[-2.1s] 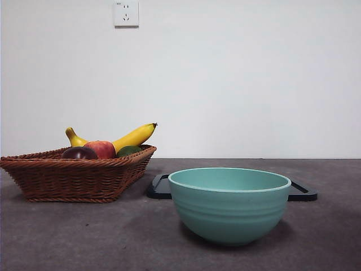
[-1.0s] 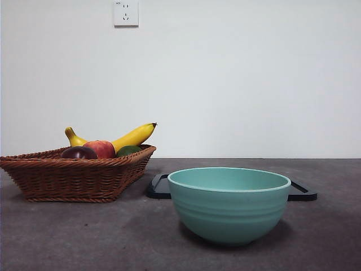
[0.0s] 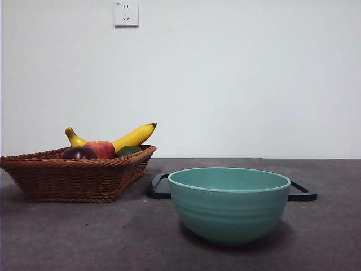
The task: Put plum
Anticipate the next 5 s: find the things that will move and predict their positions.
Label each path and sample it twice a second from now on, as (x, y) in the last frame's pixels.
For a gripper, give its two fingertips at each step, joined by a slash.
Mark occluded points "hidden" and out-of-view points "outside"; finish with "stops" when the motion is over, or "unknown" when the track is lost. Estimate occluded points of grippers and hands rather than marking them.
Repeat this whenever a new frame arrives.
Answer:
dark purple plum: (79, 163) (79, 163) (79, 163) (79, 163) (79, 163) (79, 163) (78, 163) (96, 123) (141, 78) (207, 101) (225, 179)
left gripper: outside outside outside outside (34, 75)/(76, 56) (55, 137)/(96, 133) (60, 165)/(99, 163) (81, 127)/(112, 121) (124, 85)/(158, 69) (187, 112)/(226, 92) (207, 184)/(248, 181)

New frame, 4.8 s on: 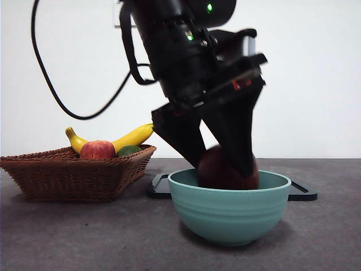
dark purple plum: (227, 173) (221, 189) (224, 196) (227, 196) (227, 196) (227, 196) (227, 196) (227, 196) (230, 196) (227, 153) (225, 148)
teal bowl: (230, 204) (225, 204) (227, 205) (228, 205) (228, 205) (228, 205) (228, 205) (228, 205) (231, 205) (227, 160) (224, 152)
left gripper: (210, 179)/(248, 174) (203, 194)/(247, 192) (211, 143)/(261, 134) outside (38, 14)/(56, 0) (20, 38)/(35, 0) (17, 42)/(31, 0) stops
right gripper: outside outside outside outside outside outside (281, 104)/(319, 131) (261, 165)/(286, 172) (259, 188)/(269, 189) (253, 148)/(261, 149) (249, 143)/(255, 144)

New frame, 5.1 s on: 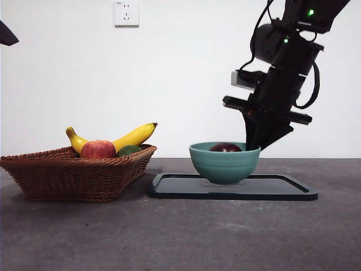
dark purple plum: (226, 159) (227, 167) (227, 167) (227, 167) (227, 167) (227, 167) (227, 167) (227, 167) (227, 167) (227, 167) (229, 159)
teal bowl: (225, 162) (227, 171) stops
left gripper: (17, 42)/(31, 0) (17, 42)/(31, 0) (18, 42)/(31, 0) (21, 41)/(35, 0) (29, 37)/(44, 0) (41, 31)/(59, 0) (101, 24)/(130, 6) (176, 72)/(211, 47) (204, 127)/(241, 117) (215, 155)/(250, 152) (219, 156)/(250, 154)
right gripper: (249, 154)/(255, 154) (252, 161)/(258, 161) (255, 77)/(273, 83) (313, 3)/(328, 11) (360, 11)/(359, 32) outside outside outside outside outside outside

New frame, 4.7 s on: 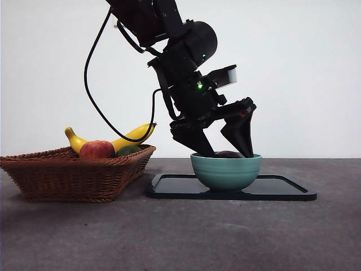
dark purple plum: (227, 167) (230, 153) (221, 121) (180, 42) hidden (72, 75) (83, 145) (81, 160) (83, 163) stops
left gripper: (218, 163)/(252, 161) (219, 150)/(249, 148) (209, 120)/(236, 115) (168, 43)/(193, 33) outside (55, 72)/(88, 66) (70, 143)/(99, 140) (70, 160)/(98, 158) (67, 151)/(99, 150) (62, 99)/(96, 86) (47, 47)/(74, 9)
right gripper: outside outside outside outside (360, 6)/(358, 27) (360, 6)/(358, 27) (360, 6)/(359, 27) (360, 6)/(359, 27) (360, 6)/(359, 27) (357, 12)/(360, 36) (352, 22)/(360, 48)

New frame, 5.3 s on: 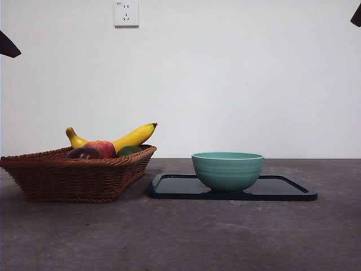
teal bowl: (228, 171) (228, 171) (228, 171) (228, 171) (228, 171) (226, 151) (244, 69) (240, 77) (240, 181) (232, 205) (232, 205)
right gripper: (352, 22)/(360, 48) (337, 25)/(352, 49) (277, 60)/(305, 75) (250, 129)/(275, 136) (243, 161)/(264, 166) (249, 141)/(258, 142) (271, 59)/(279, 61) (270, 60)/(281, 63) (267, 164)/(275, 164) (260, 187)/(269, 187) (251, 161)/(274, 165)

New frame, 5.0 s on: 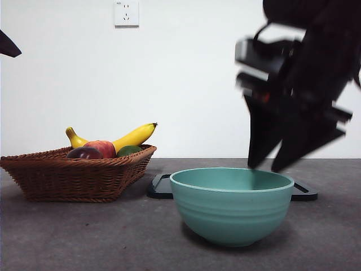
left gripper: (20, 55)/(37, 0) (20, 55)/(37, 0) (20, 55)/(37, 0) (20, 55)/(37, 0) (24, 43)/(40, 0) (31, 27)/(45, 0) (31, 26)/(45, 0) (32, 26)/(46, 0) outside outside outside
right gripper: (250, 168)/(274, 171) (258, 61)/(280, 71) outside outside outside outside outside outside outside outside outside

